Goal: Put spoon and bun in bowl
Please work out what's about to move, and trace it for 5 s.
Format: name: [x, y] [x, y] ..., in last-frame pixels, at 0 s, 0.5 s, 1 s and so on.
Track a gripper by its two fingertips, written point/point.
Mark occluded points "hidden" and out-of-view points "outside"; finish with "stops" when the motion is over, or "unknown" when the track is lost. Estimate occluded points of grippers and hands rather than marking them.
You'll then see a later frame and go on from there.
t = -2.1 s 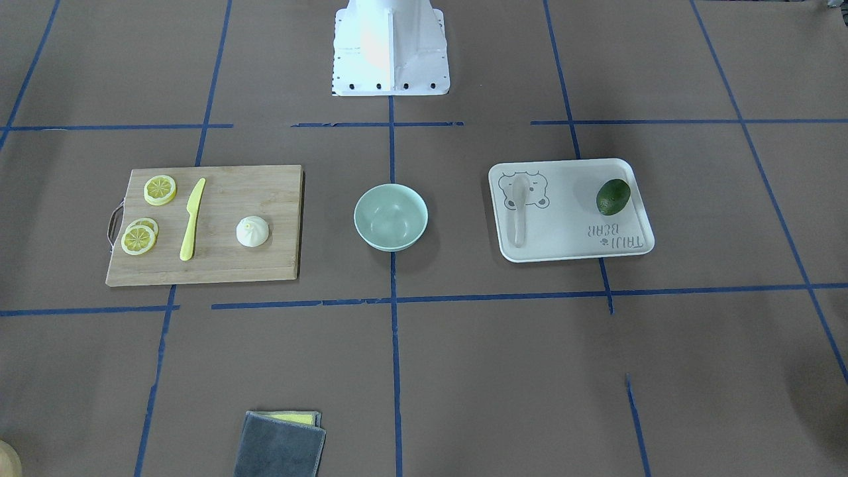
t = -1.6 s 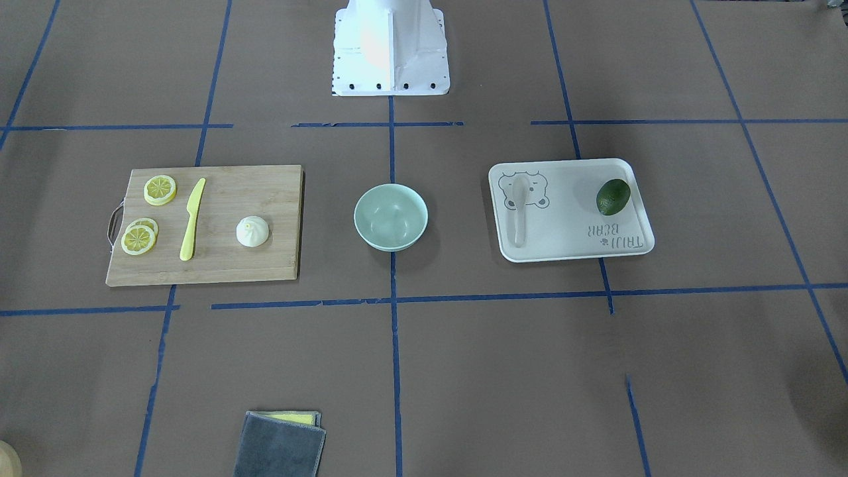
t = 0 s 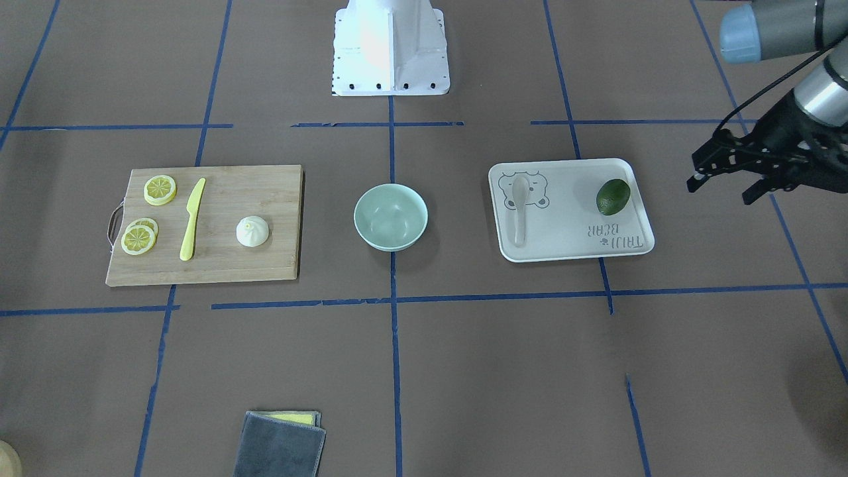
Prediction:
white spoon: [519, 209] [519, 209] [519, 209] [519, 209] [519, 209] [519, 209] [520, 210] [520, 210] [522, 211] [535, 218] [526, 217]
robot's left gripper: [718, 202]/[668, 192] [621, 213]/[573, 207] [581, 221]/[537, 218] [553, 219]/[512, 216] [543, 219]/[507, 216] [535, 219]/[506, 217] [530, 220]/[507, 218] [520, 219]/[513, 218] [523, 219]/[520, 219] [535, 226]/[532, 226] [522, 224]/[519, 224]
robot's right gripper: outside outside outside [21, 194]/outside [46, 196]/outside [58, 195]/[5, 204] [78, 192]/[25, 200] [87, 191]/[34, 199] [127, 198]/[75, 203] [198, 203]/[147, 206] [257, 214]/[209, 217]

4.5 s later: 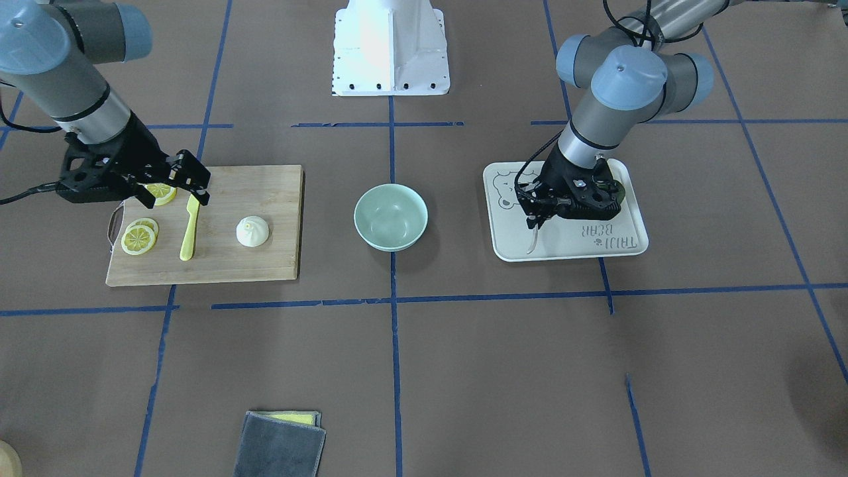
white spoon: [537, 219] [525, 217] [512, 216] [483, 219] [454, 222] [430, 225] [408, 229] [395, 233] stops
white bun: [252, 232] [252, 232] [252, 232] [250, 234] [248, 235] [245, 237] [242, 239] [249, 238] [268, 234] [337, 217] [373, 208]
robot's left gripper: [534, 226]/[531, 226] [521, 224]/[518, 224] [508, 221]/[505, 222] [495, 223]/[492, 223] [450, 225]/[447, 226] [418, 239]/[415, 239] [402, 229]/[399, 230] [403, 223]/[387, 224] [441, 222]/[399, 226] [527, 214]/[479, 217] [631, 229]/[577, 232]
robot's right gripper: [204, 204]/[153, 207] [260, 216]/[213, 218] [270, 227]/[227, 228] [259, 230]/[244, 231] [252, 233]/[245, 233] [239, 236]/[234, 236] [240, 238]/[235, 238] [244, 236]/[238, 236] [275, 229]/[270, 230] [344, 208]/[339, 209] [387, 208]/[382, 210]

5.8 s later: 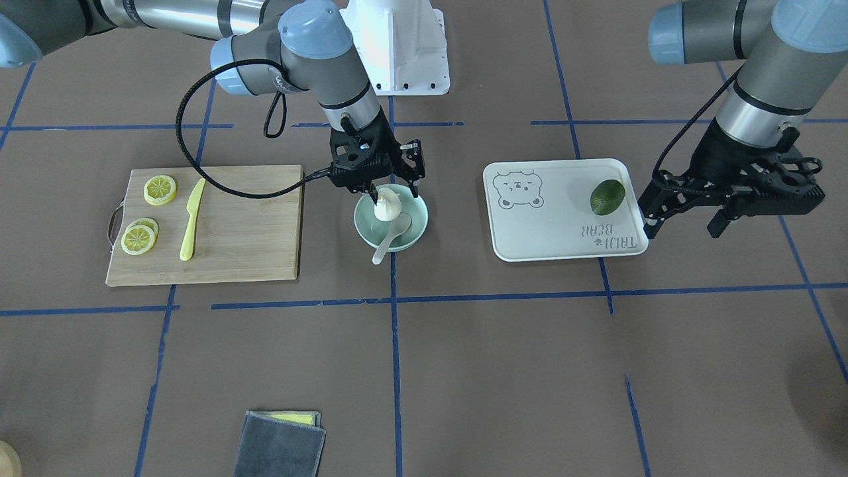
robot's left gripper: [709, 233]/[651, 234] [711, 234]/[652, 235] [723, 235]/[663, 237] [778, 229]/[715, 228] outside/[822, 208] outside outside outside outside outside outside
robot's right gripper: [416, 198]/[381, 205] [431, 201]/[393, 208] [435, 192]/[387, 201] [380, 188]/[326, 194] [282, 190]/[222, 195] [163, 202]/[97, 211] [5, 188]/outside outside outside outside outside

